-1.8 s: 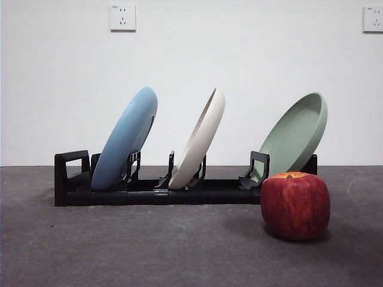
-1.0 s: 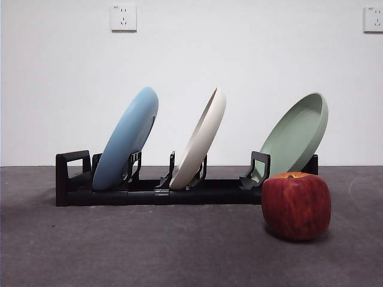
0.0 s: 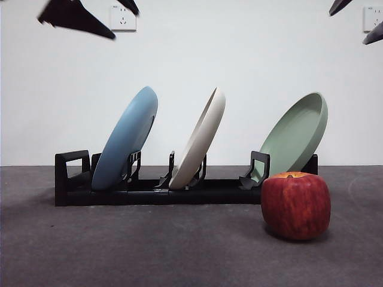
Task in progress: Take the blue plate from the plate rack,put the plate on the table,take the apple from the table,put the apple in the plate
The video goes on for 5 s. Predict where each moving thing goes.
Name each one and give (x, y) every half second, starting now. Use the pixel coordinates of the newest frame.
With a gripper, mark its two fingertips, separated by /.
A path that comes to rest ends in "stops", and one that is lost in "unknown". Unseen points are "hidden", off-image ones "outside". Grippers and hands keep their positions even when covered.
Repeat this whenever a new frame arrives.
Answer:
blue plate: (124, 139) (124, 139) (125, 135) (141, 42) (104, 5) (104, 121) (138, 223) (137, 226) stops
red apple: (296, 206) (296, 206) (296, 206) (296, 206) (296, 206) (296, 206) (296, 206) (296, 206) (296, 206) (296, 206) (239, 129)
left gripper: (115, 38)/(138, 14) (133, 100)/(158, 88) (145, 97)/(154, 97) outside outside (141, 123)/(147, 134) (161, 227)/(171, 242) (178, 76)/(220, 84) outside outside outside
right gripper: (330, 14)/(364, 43) (332, 17)/(366, 46) (335, 22)/(369, 50) (335, 22)/(369, 50) (335, 22)/(369, 50) (336, 23)/(370, 50) (334, 23)/(370, 51) (300, 31)/(350, 67) (269, 123)/(327, 133) (267, 215)/(324, 199) (205, 150)/(261, 148)

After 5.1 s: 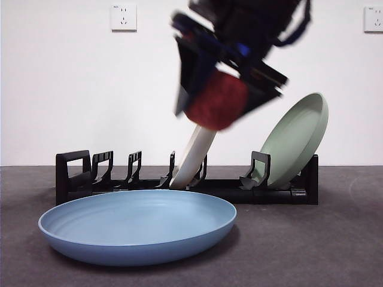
red apple: (215, 98) (156, 169) (138, 202) (133, 205) (130, 204) stops
left gripper: outside outside outside outside outside outside (108, 14)/(111, 11) (103, 94)/(106, 90) (105, 105)/(109, 100) outside outside
right gripper: (178, 114)/(235, 120) (114, 196)/(182, 183) (96, 233)/(167, 213) (95, 217)/(168, 209) (117, 124)/(182, 133) outside (282, 67)/(286, 71) (285, 117)/(289, 122) (285, 126)/(290, 132) stops

